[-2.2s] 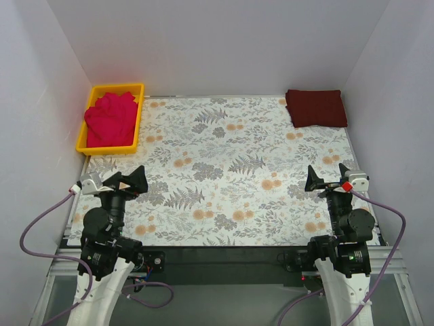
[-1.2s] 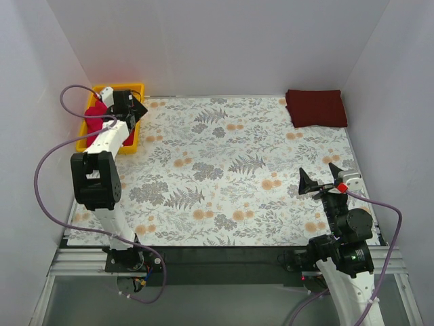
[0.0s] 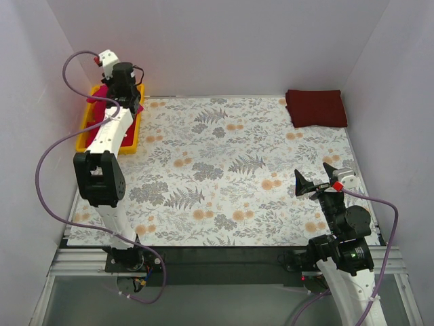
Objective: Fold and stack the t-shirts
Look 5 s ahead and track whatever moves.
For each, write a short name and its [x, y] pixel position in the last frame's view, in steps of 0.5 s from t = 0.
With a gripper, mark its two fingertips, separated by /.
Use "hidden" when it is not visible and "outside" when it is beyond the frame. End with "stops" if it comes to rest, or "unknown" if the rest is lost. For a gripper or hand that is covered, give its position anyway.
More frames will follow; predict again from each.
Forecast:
bright red t-shirt: [113, 112] [203, 111] [257, 176] [258, 178] [258, 178] [258, 176] [245, 153] [236, 162] [189, 166] [202, 188] [216, 198]
robot's left gripper: [115, 86]/[116, 85] [201, 75]/[203, 75] [177, 147]/[198, 148] [184, 183]/[205, 182] [194, 187]/[214, 185] [206, 184]/[208, 184] [175, 148]/[176, 148] [165, 168]/[166, 168] [162, 119]/[163, 119] [244, 175]/[247, 176] [201, 166]/[220, 163]
robot's right gripper: [296, 168]/[322, 162] [297, 168]/[322, 162] [284, 170]/[307, 162] [273, 157]/[291, 158] [283, 156]/[291, 158] [286, 152]/[286, 152] [312, 115]/[312, 115] [302, 143]/[302, 143] [242, 149]/[242, 149] [268, 139]/[283, 138] [259, 170]/[272, 167]

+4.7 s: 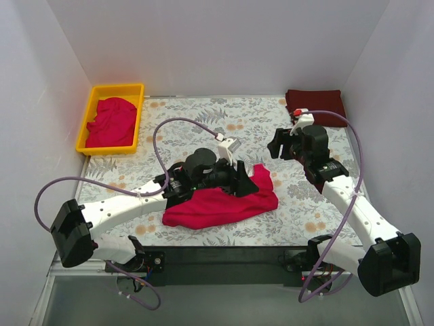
bright red t-shirt: [216, 198] [216, 198] [216, 198] [216, 198] [216, 198] [216, 198] [216, 198] [216, 198] [215, 198] [209, 153] [214, 138]
robot's left gripper: [249, 183]/[258, 187] [178, 174]/[197, 167] [163, 206]/[179, 198] [164, 212]/[175, 204] [165, 209]/[175, 201] [165, 211]/[172, 205] [168, 211]/[175, 205] [167, 207]/[168, 206] [160, 198]/[161, 197] [146, 133]/[147, 132] [125, 98]/[127, 96]
robot's right gripper: [268, 145]/[283, 143] [261, 176]/[274, 174] [265, 182]/[277, 181] [265, 183]/[277, 182] [265, 185]/[277, 183] [265, 185]/[277, 184] [265, 184]/[277, 183] [268, 182]/[281, 181] [265, 177]/[272, 177] [278, 116]/[278, 116] [301, 98]/[301, 98]

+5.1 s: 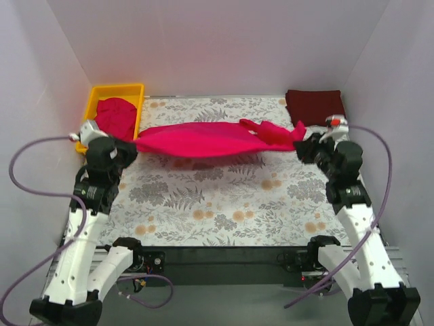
bright red t-shirt: [216, 139] [211, 163] [211, 164] [212, 162] [216, 155] [214, 157] [214, 157] [215, 157] [217, 162] stops
robot's left gripper: [133, 143]/[134, 142] [142, 187]/[143, 186] [141, 185]/[142, 184] [143, 183]/[145, 181] [142, 167]/[143, 166] [140, 177]/[141, 176] stops
robot's right gripper: [294, 141]/[297, 140] [279, 179]/[286, 180] [259, 164]/[263, 164] [268, 153]/[272, 154] [277, 149]/[286, 151] [262, 170]/[270, 168] [257, 171]/[264, 168] [259, 173]/[259, 173] [257, 201]/[257, 201] [258, 212]/[266, 210] [289, 201]/[300, 203]

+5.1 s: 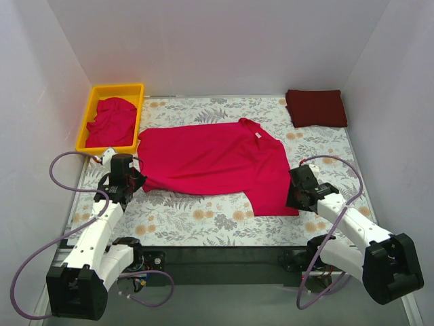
bright red t-shirt: [219, 164] [218, 161] [215, 153] [214, 141] [220, 122] [236, 171] [226, 201] [221, 187] [220, 186] [220, 188] [220, 190]
robot's left gripper: [140, 177]/[141, 176] [139, 177]/[140, 176] [139, 178]/[140, 177] [133, 130]/[134, 128] [77, 97]/[79, 95] [77, 96]/[79, 95] [139, 142]/[140, 141] [144, 141]/[145, 140] [141, 135]/[142, 135] [139, 140]/[140, 139] [141, 152]/[142, 151]
robot's right gripper: [291, 204]/[301, 206] [289, 206]/[296, 208] [289, 202]/[289, 202] [317, 126]/[317, 126] [374, 86]/[374, 86] outside [301, 112]/[301, 112] [289, 122]/[289, 122] [294, 124]/[294, 124] [294, 145]/[294, 145] [292, 167]/[292, 167]

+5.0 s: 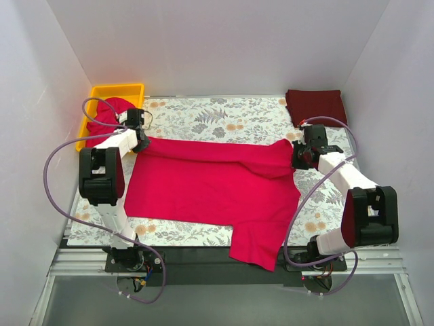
robot's left gripper: [140, 149]/[141, 148] [139, 154]/[141, 154] [137, 155]/[139, 154] [131, 158]/[140, 151] [146, 157]/[156, 152] [150, 168]/[157, 163] [145, 162]/[155, 155] [142, 160]/[151, 154] [141, 159]/[151, 153] stops
robot's right gripper: [292, 166]/[292, 166] [293, 166]/[293, 166] [293, 174]/[293, 174] [289, 169]/[298, 171] [291, 157]/[292, 158] [298, 151]/[299, 151] [292, 136]/[297, 140] [282, 137]/[286, 141] [284, 140]/[288, 144] [286, 140]/[286, 140] [292, 144]/[292, 144]

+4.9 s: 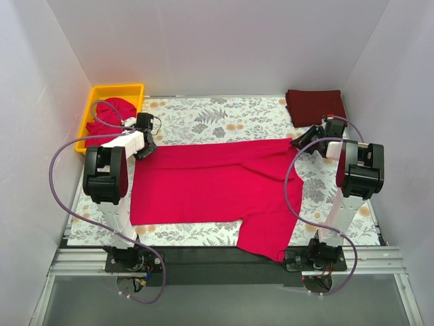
robot's left gripper: [140, 159]/[148, 154] [139, 159]/[149, 152] [140, 160]/[154, 151] [142, 149]/[160, 139] [139, 174]/[157, 164] [139, 172]/[157, 163] [140, 173]/[158, 164] [142, 173]/[160, 164] [191, 161]/[210, 164] [230, 157]/[243, 167] [237, 155]/[249, 167]
robot's right gripper: [292, 142]/[292, 142] [292, 145]/[292, 145] [296, 136]/[300, 139] [260, 166]/[268, 163] [266, 179]/[271, 175] [271, 173]/[271, 173] [259, 152]/[259, 152] [254, 142]/[259, 138] [278, 152]/[286, 153] [269, 156]/[275, 159] [267, 158]/[272, 161]

